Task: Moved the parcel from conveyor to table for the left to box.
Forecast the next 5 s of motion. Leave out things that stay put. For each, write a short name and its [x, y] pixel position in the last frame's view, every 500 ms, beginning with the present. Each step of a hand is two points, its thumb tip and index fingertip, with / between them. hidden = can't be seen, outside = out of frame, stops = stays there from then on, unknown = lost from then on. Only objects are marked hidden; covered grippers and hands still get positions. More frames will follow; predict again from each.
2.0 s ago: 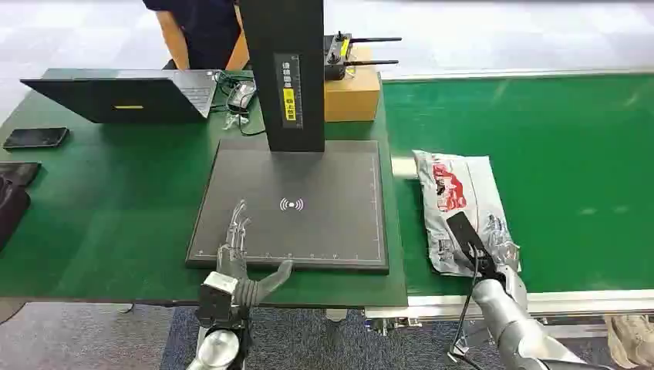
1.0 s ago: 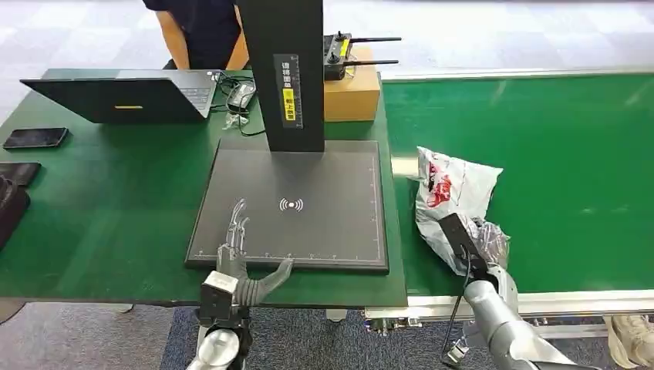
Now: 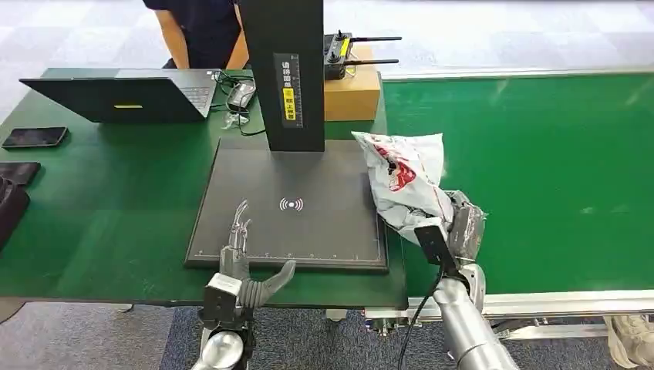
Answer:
white plastic parcel with red print: [407, 187] [345, 194] [290, 206] [278, 214] [287, 212] [301, 213] [295, 218] stops
right robot hand: [423, 214]/[446, 192] [379, 226]/[392, 193] [331, 229]/[336, 194] [312, 239]/[326, 171] [324, 234]/[352, 170] [347, 227]/[377, 166] [335, 239]/[366, 178] [327, 242]/[359, 176] [331, 244]/[372, 174] [317, 279]/[350, 206] [319, 278]/[358, 207]

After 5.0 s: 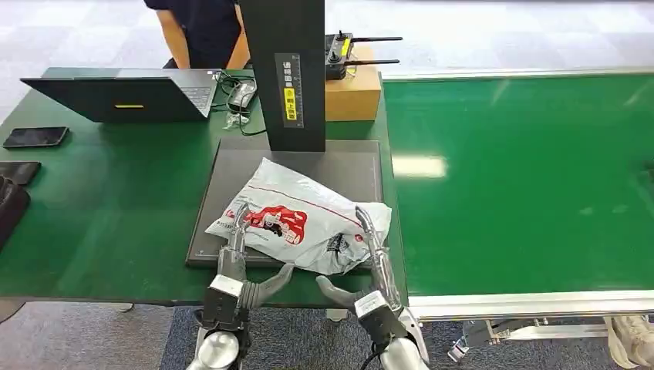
white plastic parcel with red print: hidden [652, 162] [651, 165] [651, 171] [651, 177] [651, 183] [651, 187] [650, 191] [649, 194] [648, 197] [647, 200]
left robot hand: [290, 265]/[246, 203] [289, 265]/[246, 204] [288, 263]/[244, 204] [287, 262]/[244, 202] [287, 262]/[244, 201] [286, 262]/[243, 201] [282, 259]/[240, 197] [276, 254]/[235, 191] [278, 255]/[251, 190] [283, 239]/[276, 174] [277, 219]/[282, 168]
right robot hand: [319, 278]/[358, 207] [333, 271]/[379, 202] [338, 267]/[387, 199] [339, 267]/[389, 199] [340, 268]/[390, 199] [340, 268]/[390, 199] [339, 267]/[388, 200] [338, 267]/[386, 200] [337, 267]/[387, 198] stops

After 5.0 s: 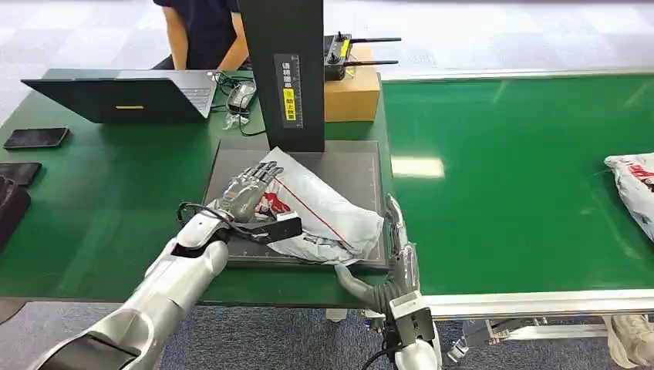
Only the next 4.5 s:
white plastic parcel with red print: [306, 211] [292, 212] [268, 180] [191, 150] [114, 120] [65, 123] [59, 176] [53, 229] stops
white plastic parcel with red print: [647, 200] [645, 202] [643, 204] [639, 206] [636, 208] [632, 209] [628, 210] [624, 212] [620, 212] [616, 213]
left robot hand: [277, 219]/[282, 168] [267, 206]/[265, 185] [244, 181]/[232, 154] [169, 162]/[148, 139] [94, 142]/[65, 124] [54, 134]/[12, 122] [66, 143]/[7, 140] [79, 151]/[2, 158] [202, 200]/[146, 150] [253, 224]/[204, 157]
right robot hand: [338, 266]/[389, 195] [338, 266]/[390, 197] [339, 267]/[391, 199] [342, 270]/[395, 204] [344, 274]/[399, 208] [345, 277]/[400, 211] [342, 278]/[397, 212] [340, 280]/[394, 214] [346, 283]/[400, 216] [352, 261]/[401, 195]
person's hand: outside outside [170, 61]/[162, 67] outside outside outside outside outside [165, 56]/[155, 60] [175, 69]/[150, 73]

